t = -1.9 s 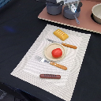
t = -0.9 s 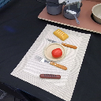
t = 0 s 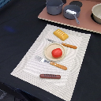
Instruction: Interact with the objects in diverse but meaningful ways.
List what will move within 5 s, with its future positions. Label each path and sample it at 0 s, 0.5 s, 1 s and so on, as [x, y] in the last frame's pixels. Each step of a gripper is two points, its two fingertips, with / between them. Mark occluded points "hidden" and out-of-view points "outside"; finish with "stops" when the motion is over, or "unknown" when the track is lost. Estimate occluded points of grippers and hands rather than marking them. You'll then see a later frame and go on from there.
gripper: outside outside outside [66, 1]/[83, 2] [60, 10]/[77, 13] [55, 18]/[73, 17] [52, 28]/[66, 21] [55, 33]/[60, 22] [55, 36]/[60, 24] [57, 41]/[58, 29] [58, 44]/[56, 32]

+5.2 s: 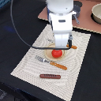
red toy tomato: [57, 53] [57, 53] [57, 53] [57, 53] [57, 54] [59, 54] [64, 48] [66, 36] [61, 31] [55, 34] [51, 39]
gripper: [58, 46]/[56, 34] [56, 51]/[55, 40] [56, 55]/[55, 43] [57, 57]/[55, 46] [58, 59]/[57, 49] [58, 58]/[57, 51] [65, 53]/[64, 46] [69, 39]/[67, 31] [63, 34]/[62, 25] [56, 39]/[56, 31] [52, 43]/[52, 35]

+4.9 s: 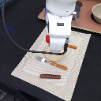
red toy tomato: [51, 39] [47, 38] hidden hidden hidden hidden [27, 40] [27, 42] [27, 42] stops
gripper: [52, 43]/[52, 35] [47, 42]/[48, 34] [42, 41]/[43, 33] [37, 42]/[38, 33] [33, 41]/[34, 33] [29, 40]/[30, 33] [28, 42]/[29, 36] [27, 44]/[28, 38] [27, 45]/[29, 38] [27, 46]/[29, 36] [27, 39]/[33, 29]

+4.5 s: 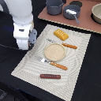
gripper: [27, 46]/[29, 36] [27, 39]/[33, 29] [33, 37]/[40, 27] [38, 39]/[45, 29] [39, 41]/[47, 30] [38, 43]/[46, 32] [37, 48]/[46, 36] [39, 52]/[49, 40] [44, 56]/[53, 43] [45, 65]/[53, 51] [46, 68]/[48, 53]

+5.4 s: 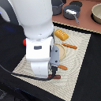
brown toy sausage: [50, 76] [50, 76] [50, 76] [50, 76] [50, 76] [50, 76] [50, 75] [52, 75] [55, 74] [60, 68] [68, 54]
gripper: [46, 70]/[47, 55] [47, 77]/[49, 61] [47, 78]/[48, 63] [46, 79]/[48, 65] [46, 81]/[48, 66] [46, 81]/[48, 66] [47, 76]/[48, 71] [48, 75]/[48, 72] [50, 75]/[51, 72] [52, 66]/[54, 62] [60, 51]/[62, 48]

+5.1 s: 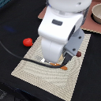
brown toy sausage: [69, 51] [76, 42] [79, 32] [79, 25] [80, 20] [80, 16] [80, 13] [79, 9] [78, 6] [78, 4] [77, 3]
gripper: [62, 49]/[64, 45] [69, 39]/[71, 36] [75, 31]/[76, 29] [77, 25]/[78, 23] [78, 21]/[78, 18] [78, 16]/[78, 14] [78, 13]/[78, 11] [78, 9]/[77, 7] [78, 5]/[77, 3] [77, 2]/[77, 0] [76, 2]/[76, 1]

